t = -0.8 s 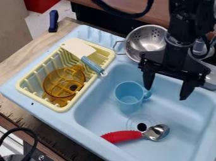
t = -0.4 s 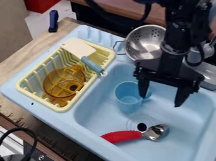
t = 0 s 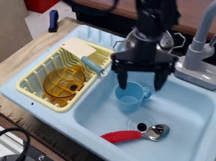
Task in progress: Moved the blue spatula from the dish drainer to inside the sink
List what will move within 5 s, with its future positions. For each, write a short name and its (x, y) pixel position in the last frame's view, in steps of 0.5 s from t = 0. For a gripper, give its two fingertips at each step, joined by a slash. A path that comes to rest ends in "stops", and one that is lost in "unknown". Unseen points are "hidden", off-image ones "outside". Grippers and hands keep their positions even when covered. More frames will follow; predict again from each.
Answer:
spatula with blue handle and cream blade: (83, 54) (83, 54) (83, 54) (83, 54) (83, 54) (88, 52) (85, 56) (93, 68) (118, 78) (153, 97) (187, 116)
black robot gripper: (123, 89)/(157, 90) (101, 84)/(132, 78) (87, 79)/(115, 70) (86, 77)/(112, 67) (85, 74)/(109, 64) (94, 70)/(108, 64) (91, 75)/(100, 70) (91, 91)/(102, 88) (104, 107)/(117, 107) (129, 124)/(142, 128) (154, 140)/(167, 148)

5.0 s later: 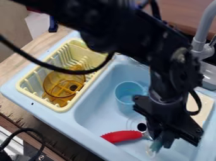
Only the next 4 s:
spatula with blue handle and cream blade: (187, 116) (185, 119) (183, 124) (180, 130) (179, 133) (177, 134) stops
black robot gripper: (154, 140)/(167, 148) (153, 143)/(165, 150) (152, 146)/(163, 153) (151, 151)/(162, 158) (149, 147)/(171, 160) (146, 141)/(180, 158) (143, 128)/(179, 141) (134, 113)/(172, 121) (118, 97)/(155, 101)

